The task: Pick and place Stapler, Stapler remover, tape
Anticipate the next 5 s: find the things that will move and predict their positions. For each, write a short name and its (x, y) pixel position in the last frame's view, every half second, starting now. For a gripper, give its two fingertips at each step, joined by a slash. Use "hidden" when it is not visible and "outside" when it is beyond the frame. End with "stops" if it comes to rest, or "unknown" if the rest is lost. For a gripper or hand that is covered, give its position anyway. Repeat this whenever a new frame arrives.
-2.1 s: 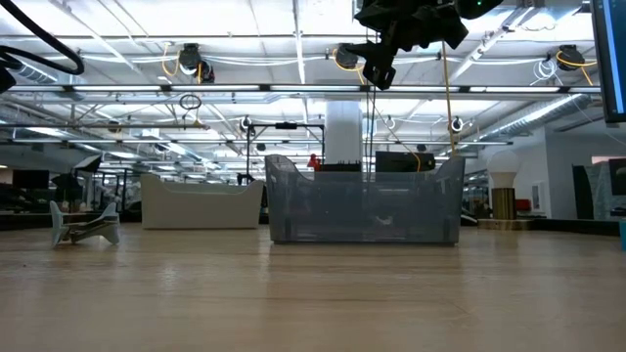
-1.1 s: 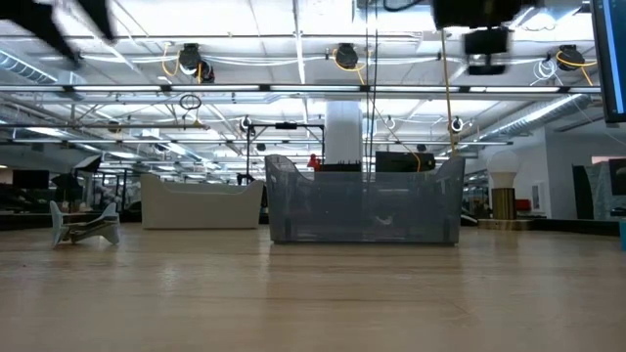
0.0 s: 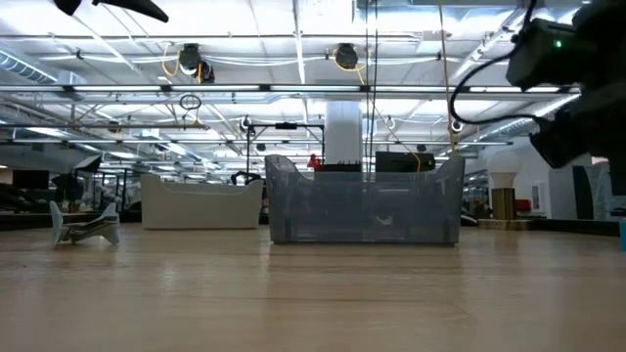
blue tape roll: (624, 235) (623, 235) (558, 152) (439, 15) hidden hidden hidden hidden hidden hidden hidden
robot's left gripper: (170, 18)/outside (174, 26)/(197, 2) (179, 36)/(203, 14) (232, 10)/outside outside outside outside outside outside outside outside
robot's right gripper: outside outside outside (430, 11)/(428, 17) outside outside outside outside outside/(301, 19) (333, 61)/(331, 88) (334, 63)/(332, 90)

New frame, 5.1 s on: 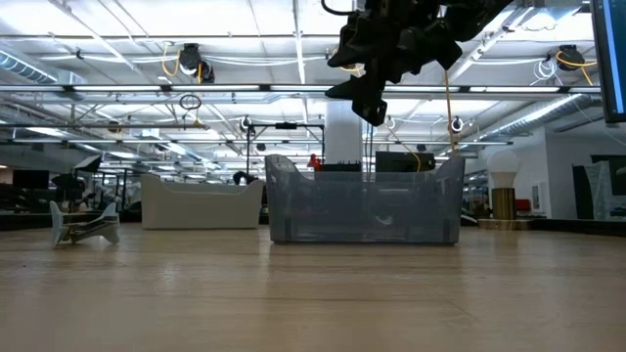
robot's left gripper: outside outside outside outside (159, 40)/(172, 2) (207, 40)/(220, 10) (216, 49)/(229, 23) (221, 54)/(234, 29) (221, 54)/(233, 32) (222, 52)/(232, 36) (224, 54)/(234, 39)
robot's right gripper: (334, 63)/(332, 90) (334, 61)/(333, 88) (333, 59)/(331, 87) (367, 18)/(359, 52) (622, 7)/(620, 47) outside outside outside outside outside (544, 90)/(543, 96)

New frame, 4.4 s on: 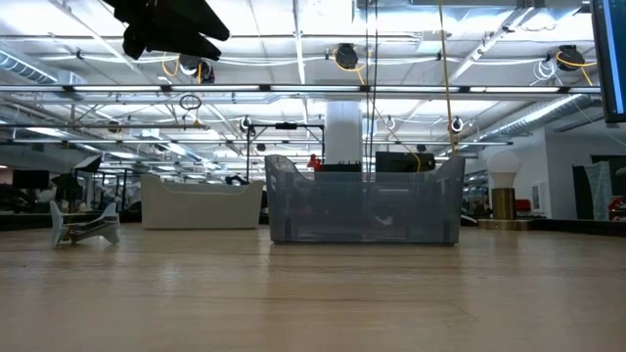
red tape roll: hidden hidden hidden (339, 4) (310, 8) (293, 12) (295, 13) stops
robot's left gripper: (222, 52)/(232, 36) (223, 52)/(232, 37) (241, 48)/(250, 41) (267, 19)/(275, 13) (275, 2)/outside outside (287, 5)/outside (292, 11)/(294, 1) (288, 27)/(289, 24) (291, 26)/(293, 21) (296, 19)/(296, 17)
robot's right gripper: outside (623, 126)/(621, 132) (385, 26)/(385, 31) outside/(321, 4) (289, 18)/(288, 24) (289, 32)/(288, 37) (289, 33)/(289, 38) (288, 35)/(288, 39) (290, 30)/(290, 34) (292, 31)/(292, 35) (292, 35)/(292, 41)

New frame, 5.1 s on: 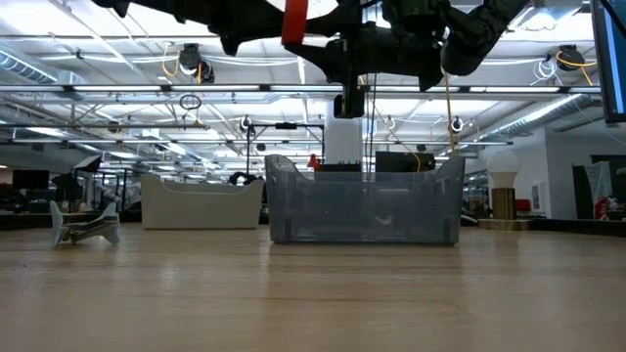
robot's left gripper: (295, 22)/(296, 20) (207, 58)/(207, 55) outside outside outside outside outside (105, 11)/outside (147, 65)/(154, 50) (171, 85)/(178, 74) (171, 103)/(173, 98)
robot's right gripper: (293, 31)/(293, 44) (314, 35)/(315, 69) (319, 1)/(311, 35) outside/(314, 35) outside/(314, 30) outside/(314, 30) outside/(314, 26) (337, 69)/(338, 83) (376, 142)/(380, 146) (383, 158)/(388, 161) (387, 169)/(400, 177)

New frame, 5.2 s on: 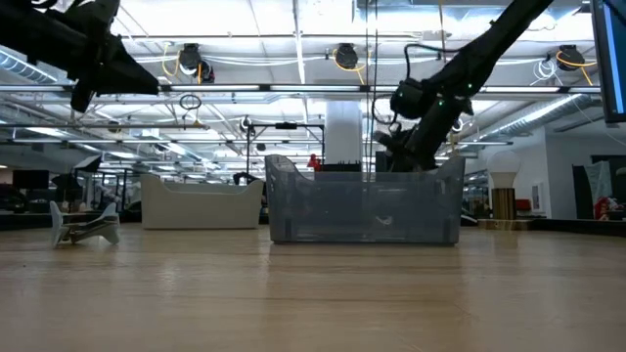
small purple stapler: hidden hidden hidden hidden (384, 104) (392, 139) (401, 190) (402, 206) (403, 218) (405, 223) (405, 223)
robot's left gripper: (163, 91)/(165, 88) (154, 89)/(156, 85) (153, 91)/(155, 88) (153, 91)/(155, 88) (153, 92)/(155, 89) (153, 92)/(155, 89) (155, 95)/(156, 92) (156, 99)/(158, 96) (167, 76)/(167, 67) (174, 104)/(171, 92) (143, 158)/(136, 149)
robot's right gripper: (384, 185)/(399, 193) (386, 208)/(399, 215) (387, 218)/(390, 220) (376, 182)/(377, 184) (379, 99)/(380, 101) (372, 139)/(372, 141) (393, 202)/(393, 202) (390, 209)/(390, 211) (372, 105)/(372, 110) (399, 36)/(401, 39) (449, 81)/(451, 84)

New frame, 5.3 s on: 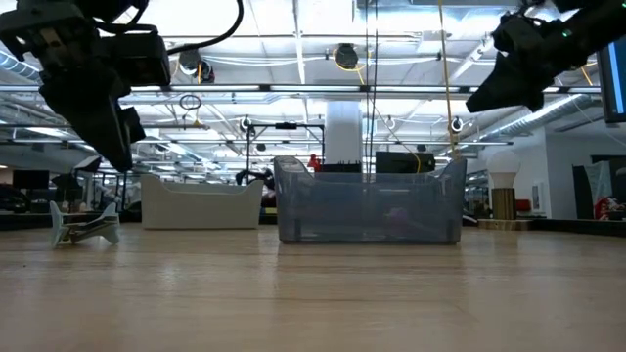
pale blue staple remover: (85, 226) (85, 226) (85, 226) (90, 226) (101, 226) (97, 224) (94, 220) (228, 59) (309, 87) (326, 162) (333, 194)
robot's left gripper: (129, 167)/(123, 159) (119, 171)/(113, 164) (117, 179)/(108, 173) (116, 205)/(104, 202) (121, 222)/(109, 220) (129, 233)/(116, 230) (123, 229)/(120, 228) (241, 77)/(240, 74) (323, 84)/(323, 82) (339, 164)/(339, 162) (342, 193)/(343, 191)
robot's right gripper: (466, 104)/(468, 107) (479, 109)/(481, 113) (472, 88)/(470, 95) stops

